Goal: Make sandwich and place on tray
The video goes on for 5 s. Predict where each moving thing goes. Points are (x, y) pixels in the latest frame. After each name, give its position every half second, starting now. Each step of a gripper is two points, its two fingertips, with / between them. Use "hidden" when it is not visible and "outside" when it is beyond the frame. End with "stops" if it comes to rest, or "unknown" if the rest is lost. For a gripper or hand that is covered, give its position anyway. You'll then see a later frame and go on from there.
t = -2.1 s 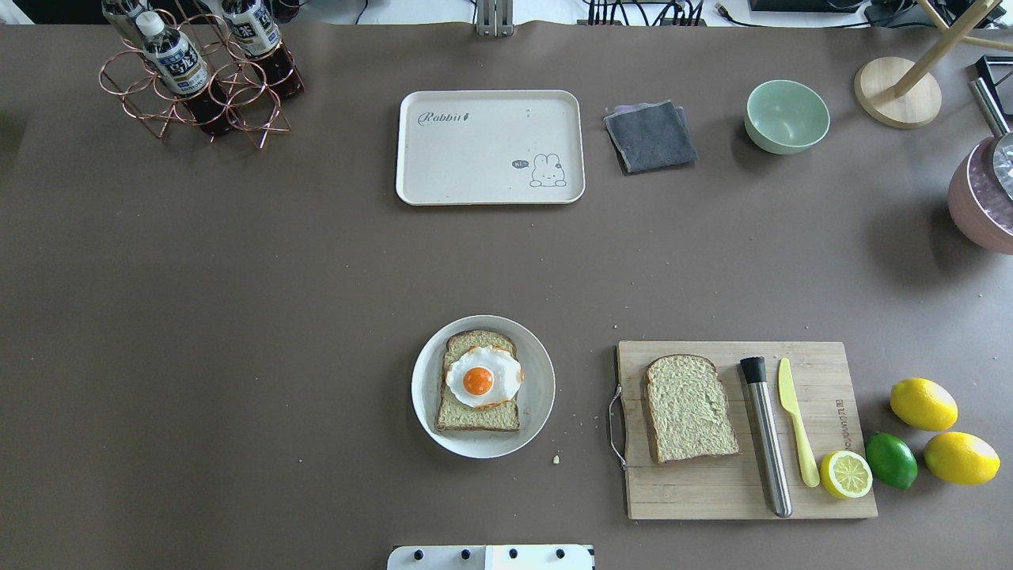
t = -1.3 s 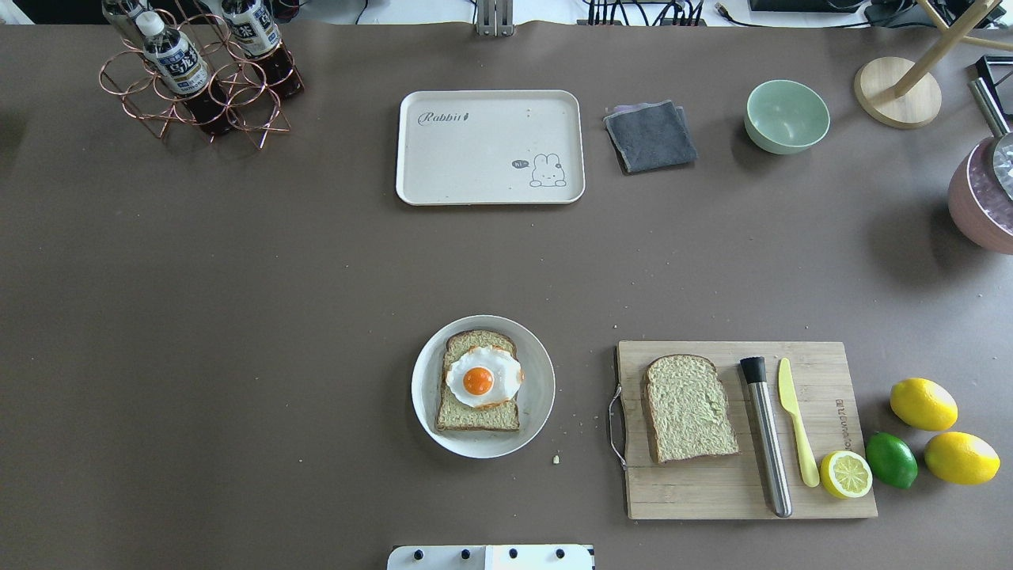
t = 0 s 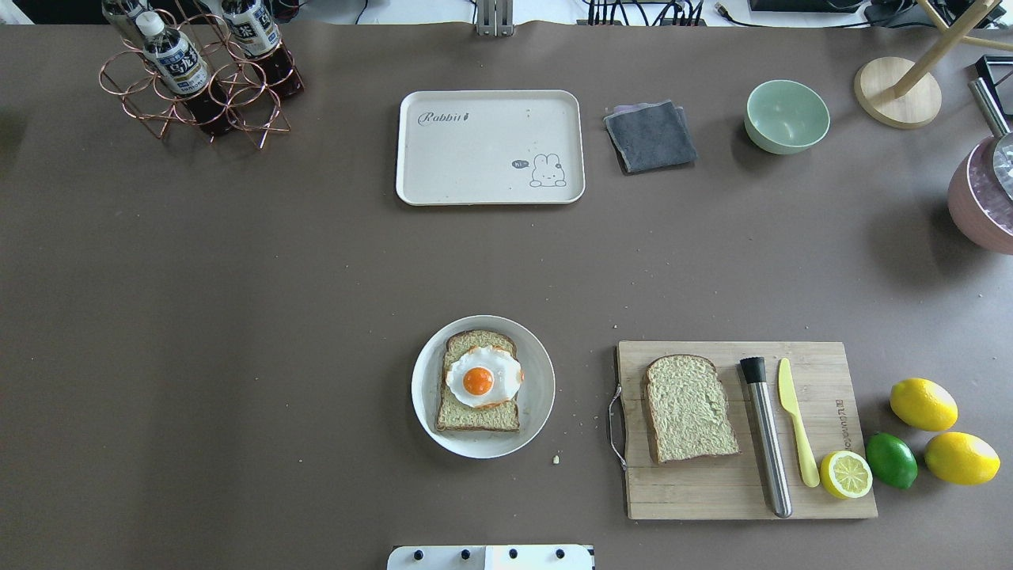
robot's right gripper: outside outside outside outside outside outside outside outside outside (978, 296)/outside (860, 337)/(916, 334)

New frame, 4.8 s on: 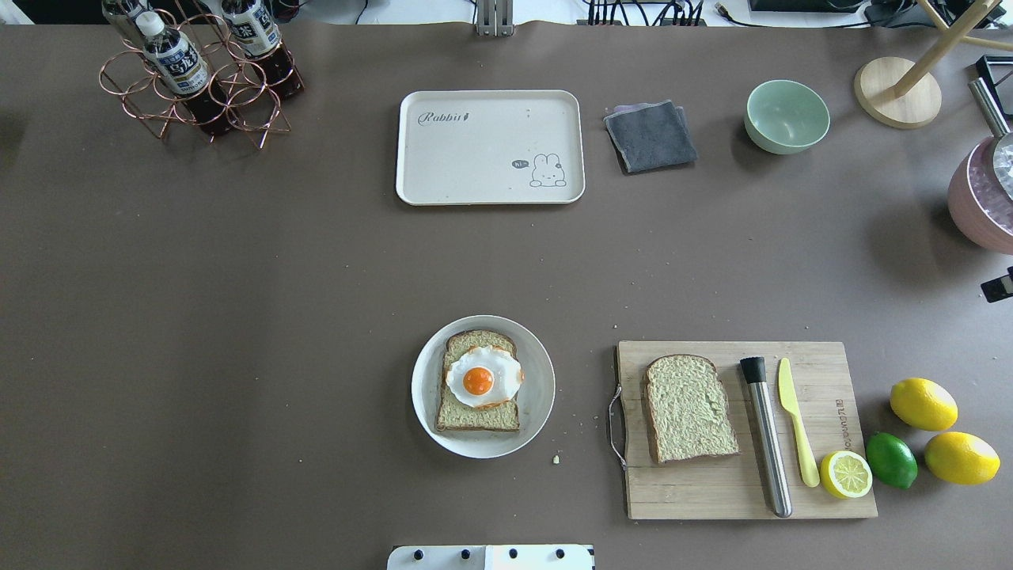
plain bread slice: (690, 409) (690, 409) (690, 409) (690, 409) (690, 409) (692, 409) (684, 406) (640, 390) (573, 372) (507, 376) (476, 379)
robot's right gripper: (913, 315)/(968, 311) (812, 360)/(868, 355) (723, 384)/(776, 381) (696, 403)/(737, 401) (696, 414)/(734, 411) (704, 415)/(729, 413) (705, 410)/(710, 410) (674, 394)/(678, 394) (604, 377)/(607, 377) (527, 383)/(530, 384) (501, 386)/(505, 386)

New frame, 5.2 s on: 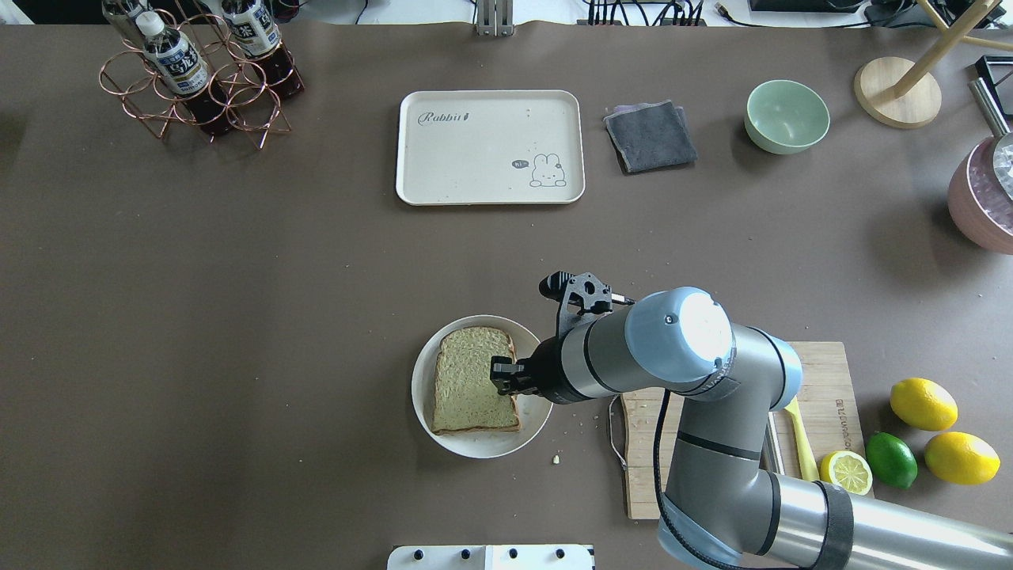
plain bread slice: (476, 380) (477, 381) (476, 382) (476, 382) (476, 382) (476, 382) (476, 382) (476, 382) (476, 382) (479, 394) (484, 359)
round white plate: (483, 386) (483, 386) (483, 386) (483, 386) (483, 386) (483, 386) (483, 386) (483, 386) (483, 386) (486, 399) (489, 366)
fried egg: hidden hidden hidden (484, 377) (484, 377) (484, 377) (484, 377) (484, 377) (484, 377) (488, 389) (490, 356)
robot's left gripper: outside outside outside outside (128, 305)/(184, 301) (260, 340)/(311, 339) (350, 366)/(391, 364) (394, 392)/(430, 391) (406, 399)/(432, 398) (419, 401)/(421, 401) (421, 380)/(423, 380)
robot's right gripper: (503, 386)/(507, 387) (505, 388)/(507, 389) (495, 379)/(530, 386) (566, 321)/(621, 336) (692, 280)/(746, 290) (816, 279)/(867, 281) (906, 295)/(956, 291) (924, 299)/(975, 295) (929, 303)/(980, 299) stops

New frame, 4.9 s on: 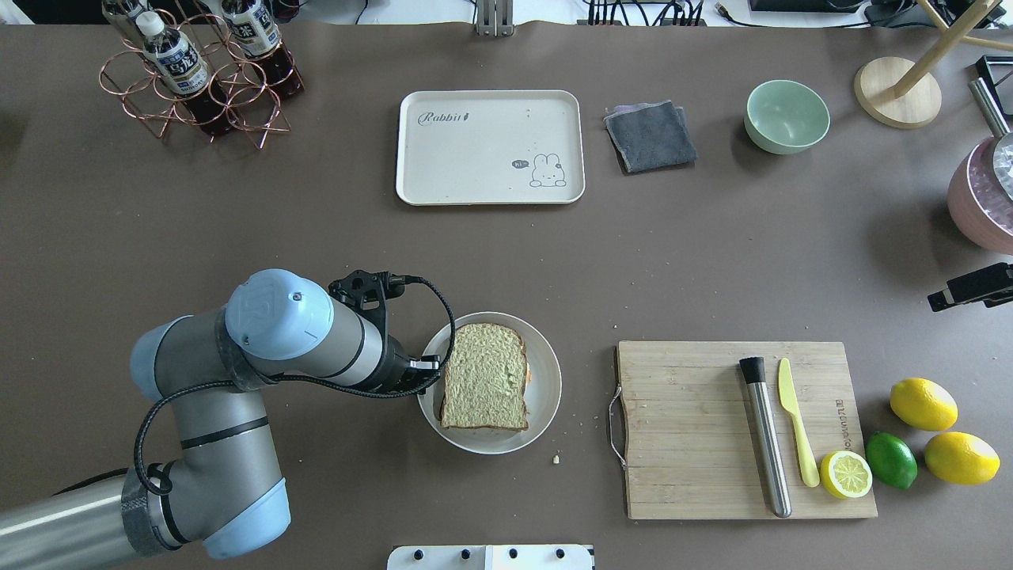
plain bread slice: (484, 375) (482, 293) (481, 199) (484, 159) (487, 139) stops
round white plate: (489, 382) (486, 299) (486, 207) (488, 167) (489, 147) stops
bread slice: hidden (481, 282) (481, 205) (483, 166) (485, 145) stops
fried egg: (491, 372) (488, 291) (486, 199) hidden hidden hidden hidden hidden hidden hidden hidden
robot's left gripper: (422, 389)/(424, 388) (417, 319)/(419, 318) (422, 220)/(424, 220) (431, 170)/(433, 169) (434, 160)/(435, 160) (422, 159)/(439, 153) (357, 166)/(403, 150) (255, 197)/(308, 187) (63, 191)/(129, 205) outside outside
robot's right gripper: (932, 305)/(982, 301) (939, 309)/(988, 303) (960, 308)/(1008, 300) (981, 299)/outside (987, 297)/outside (990, 298)/outside (997, 302)/outside outside outside outside outside

